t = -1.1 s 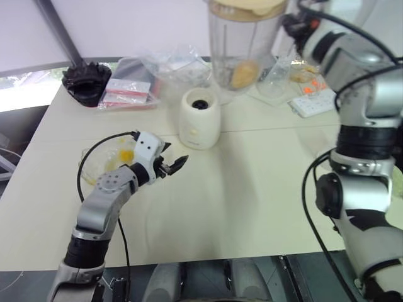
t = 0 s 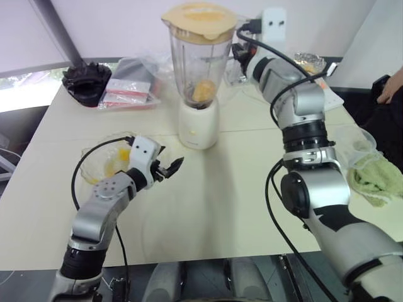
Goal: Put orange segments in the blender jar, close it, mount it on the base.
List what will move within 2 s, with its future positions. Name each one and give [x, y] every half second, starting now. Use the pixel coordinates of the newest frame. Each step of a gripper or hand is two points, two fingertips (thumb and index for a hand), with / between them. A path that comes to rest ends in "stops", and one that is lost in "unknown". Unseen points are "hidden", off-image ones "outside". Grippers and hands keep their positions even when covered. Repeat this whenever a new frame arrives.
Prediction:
clear blender jar with yellow lid: [202, 53] [201, 57] [203, 64] [203, 64] [207, 64]
left gripper: [166, 147]/[184, 157] [165, 141]/[184, 151] stops
right gripper: [233, 46]/[241, 43] [232, 49]/[241, 46] [233, 57]/[242, 54] [231, 61]/[245, 57] [231, 84]/[258, 75]
human hand: [387, 103]/[378, 102] [388, 101]/[384, 94] outside outside outside

